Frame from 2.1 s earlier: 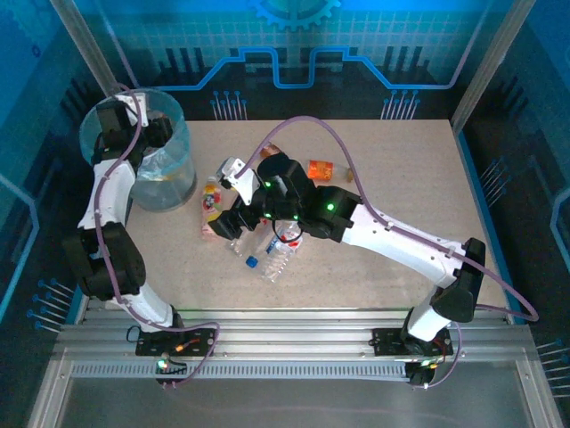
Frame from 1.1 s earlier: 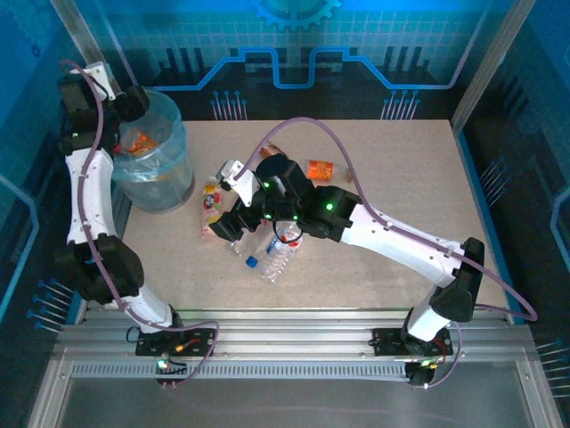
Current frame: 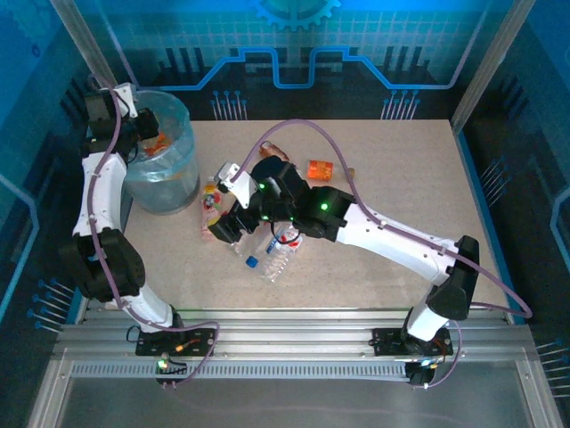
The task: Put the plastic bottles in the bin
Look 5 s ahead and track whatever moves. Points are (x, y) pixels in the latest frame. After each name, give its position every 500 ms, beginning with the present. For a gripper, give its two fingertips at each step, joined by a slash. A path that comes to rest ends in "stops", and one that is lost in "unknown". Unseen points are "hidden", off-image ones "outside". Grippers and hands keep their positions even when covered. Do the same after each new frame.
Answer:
clear bottle with red and white label: (284, 251) (284, 251) (284, 251) (284, 251) (284, 251) (284, 251) (284, 251) (295, 252) (304, 250) (295, 228) (282, 202)
robot's left gripper: (152, 120)/(154, 120) (150, 120)/(154, 119) (144, 123)/(159, 118) (142, 119)/(160, 114) (195, 153)/(215, 158) (206, 166)/(226, 175) (205, 168)/(226, 177) (205, 167)/(226, 177) (202, 164)/(226, 173) (228, 156)/(247, 163) (263, 165)/(270, 172)
robot's right gripper: (211, 223)/(230, 193) (210, 225)/(228, 195) (210, 221)/(229, 192) (244, 193)/(272, 177) (284, 205)/(313, 201) (277, 254)/(309, 252) (271, 257)/(301, 257) (284, 266)/(310, 266) (290, 266)/(311, 265) (290, 247)/(309, 239) (280, 236)/(293, 219)

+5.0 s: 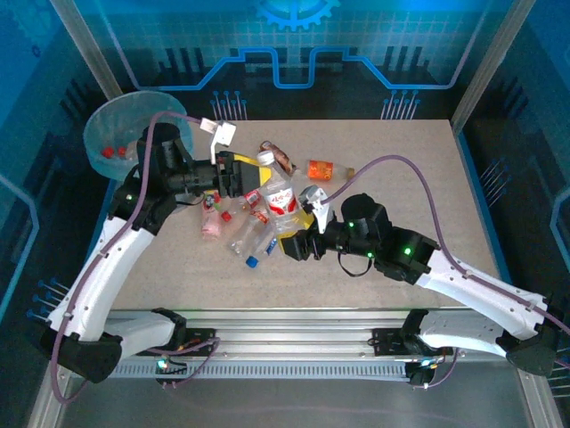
clear bottle with red and white label: (282, 202) (280, 205) (278, 209) (219, 178) (145, 140) (115, 130) (118, 138) (131, 141) (147, 143) (147, 143) hidden
robot's left gripper: (263, 165)/(270, 172) (266, 169)/(273, 175) (265, 170)/(269, 173) (226, 134)/(234, 137) (98, 83)/(111, 80) (68, 86)/(80, 82) (89, 103)/(102, 101) (99, 98)/(128, 95) (120, 99)/(146, 97) (136, 86)/(162, 87) (224, 137)/(247, 149)
robot's right gripper: (280, 236)/(293, 219) (278, 241)/(289, 224) (277, 245)/(288, 227) (270, 219)/(292, 193) (248, 204)/(271, 178) (245, 208)/(267, 183) (238, 216)/(258, 191) (237, 217)/(257, 192) (236, 218)/(256, 193) (249, 203)/(272, 184) (293, 194)/(319, 194)

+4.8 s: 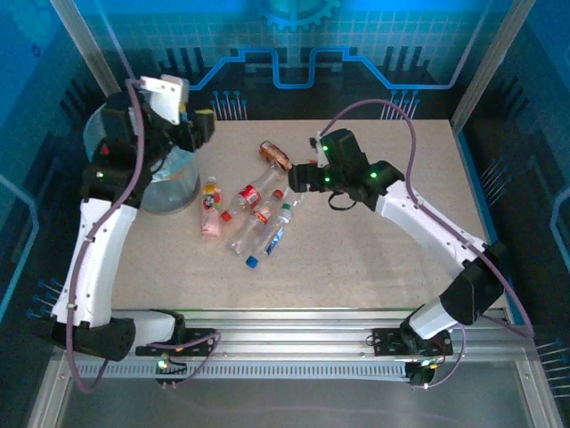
clear bottle with blue cap: (268, 239) (268, 239) (268, 239) (272, 238) (278, 237) (281, 238) (283, 238) (286, 234) (291, 215) (293, 193) (292, 190)
robot's left gripper: (184, 106)/(209, 113) (240, 178)/(259, 195) (232, 183)/(252, 203) (229, 185)/(250, 206) (229, 185)/(250, 205) (229, 185)/(250, 206) (230, 186)/(251, 205) (228, 183)/(250, 201) (226, 166)/(250, 176) (259, 170)/(274, 175) (273, 175)/(285, 180)
robot's right gripper: (293, 178)/(318, 175) (269, 234)/(297, 233) (256, 245)/(284, 246) (259, 247)/(285, 249) (266, 251)/(293, 251) (264, 249)/(291, 248) (272, 250)/(295, 250) (275, 248)/(293, 248) (286, 233)/(302, 229) (289, 210)/(303, 201) (286, 211)/(299, 202)

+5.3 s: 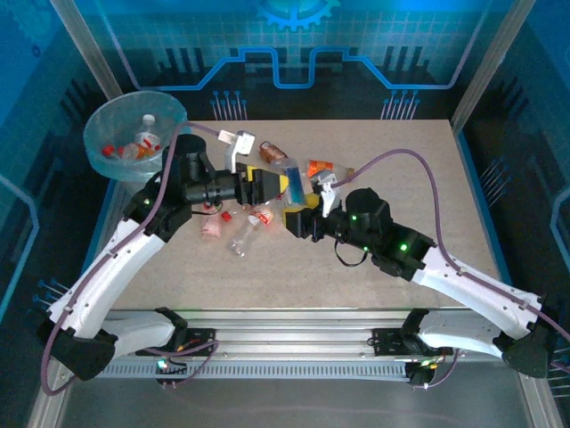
clear bottle with blue cap: (291, 189) (288, 189) (216, 146) (144, 103) (138, 105) (150, 118) (161, 131) stops
robot's left gripper: (274, 176)/(288, 181) (277, 178)/(288, 181) (231, 135)/(247, 137) (121, 85)/(140, 80) (122, 102)/(141, 87) (118, 112)/(134, 96) (145, 104)/(154, 98) (158, 118)/(166, 114) (158, 120)/(166, 115) (130, 90)/(145, 84) (180, 157)/(200, 162)
robot's right gripper: (285, 211)/(298, 201) (279, 211)/(294, 200) (276, 198)/(302, 182) (266, 197)/(292, 180) (262, 198)/(288, 181) (261, 200)/(286, 182) (257, 203)/(282, 186) (257, 203)/(282, 186) (256, 204)/(280, 187) (276, 190)/(305, 182) (293, 192)/(322, 191)

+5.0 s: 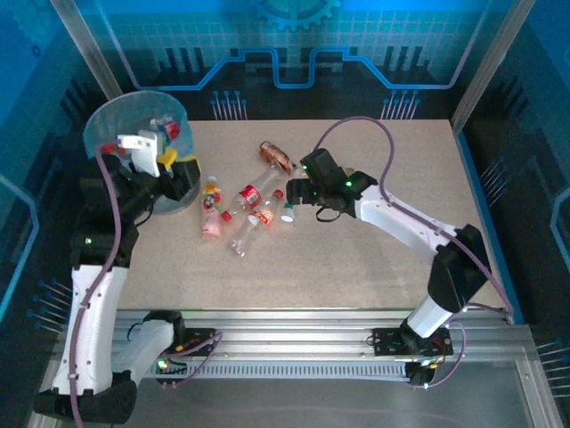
clear bottle with green neck band: (294, 194) (294, 194) (296, 194) (300, 194) (301, 194) (301, 195) (302, 201) (290, 190) (276, 186) (272, 184) (269, 183)
robot's left gripper: (176, 151)/(196, 156) (198, 190)/(217, 200) (199, 191)/(217, 201) (200, 190)/(219, 199) (200, 185)/(219, 193) (199, 185)/(218, 192) (198, 178)/(217, 184) (222, 168)/(239, 169) (250, 170)/(265, 170) (250, 170)/(267, 171) (248, 167)/(266, 168)
robot's right gripper: (295, 192)/(324, 190) (283, 200)/(309, 199) (287, 198)/(310, 200) (294, 206)/(311, 208) (297, 209)/(314, 211) (294, 213)/(308, 214) (301, 221)/(309, 221) (295, 217)/(302, 215) (282, 215)/(288, 211) (283, 214)/(288, 209) (278, 211)/(284, 207)

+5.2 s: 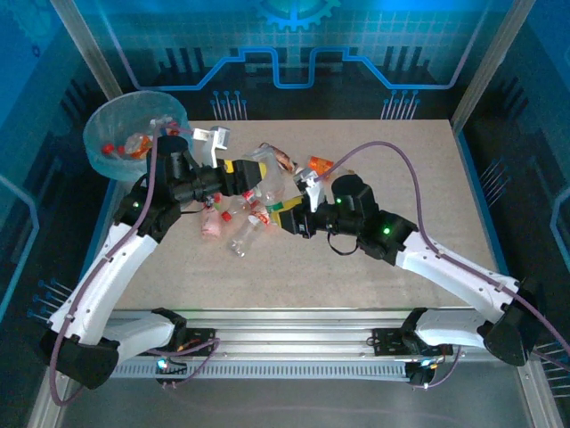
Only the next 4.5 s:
clear bottle with green neck band: (268, 182) (267, 182) (222, 152) (140, 119) (104, 120) (107, 134) (110, 140) (111, 143) (113, 145) (115, 146)
robot's left gripper: (250, 166)/(265, 167) (252, 166)/(265, 167) (229, 151)/(243, 150) (99, 96)/(121, 90) (78, 111)/(98, 105) (87, 115)/(119, 108) (99, 126)/(126, 120) (83, 120)/(107, 110) (100, 135)/(122, 125) (88, 115)/(113, 105)
robot's right gripper: (277, 213)/(282, 208) (275, 214)/(280, 209) (268, 205)/(289, 188) (253, 204)/(274, 187) (241, 211)/(260, 191) (236, 219)/(253, 198) (237, 221)/(253, 199) (236, 223)/(253, 201) (235, 225)/(251, 202) (241, 215)/(261, 194)

